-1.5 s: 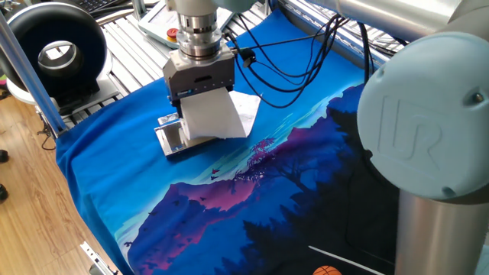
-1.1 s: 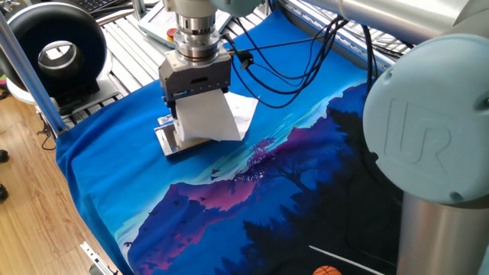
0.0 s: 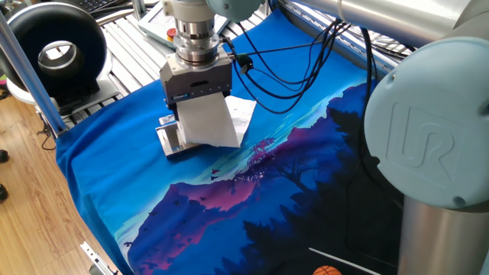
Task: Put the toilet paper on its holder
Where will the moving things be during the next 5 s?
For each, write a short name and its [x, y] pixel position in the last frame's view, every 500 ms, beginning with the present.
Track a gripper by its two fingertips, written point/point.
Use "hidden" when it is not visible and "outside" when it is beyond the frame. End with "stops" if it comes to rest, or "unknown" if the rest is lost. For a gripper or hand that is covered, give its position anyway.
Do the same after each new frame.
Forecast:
white toilet paper roll: [206, 118] [208, 118] [209, 118] [209, 121] [206, 123] [205, 124] [206, 124] [206, 123] [206, 123] [198, 124] [190, 126]
gripper: [201, 114]/[204, 113] [206, 115]/[209, 115] [205, 116]/[208, 116] [205, 118]/[207, 118] [201, 121]/[203, 121] [200, 122]/[203, 121] [203, 119]/[206, 119] [205, 115]/[208, 114] [205, 116]/[208, 115] [197, 117]/[200, 117] [186, 118]/[189, 118]

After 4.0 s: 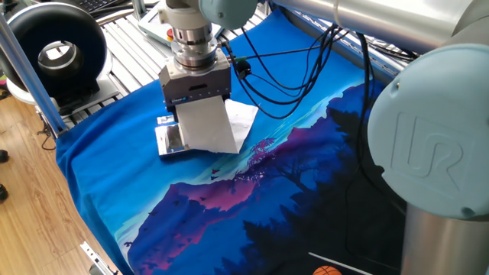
white toilet paper roll: [206, 123] [198, 124] [190, 126] [183, 127] [183, 128] [186, 123] [183, 125] [178, 125] stops
chrome toilet paper holder: [184, 133] [184, 133] [184, 133] [183, 134] [182, 137] [181, 137] [180, 137] [176, 138] stops
gripper: [206, 115]/[209, 115] [199, 117]/[202, 117] [190, 118]/[193, 117] [180, 120]/[183, 119] [169, 126]/[193, 122] [163, 121]/[199, 112] [156, 122]/[202, 111] [148, 120]/[194, 112] [144, 111]/[191, 104] [143, 103]/[190, 97] [174, 84]/[208, 76]

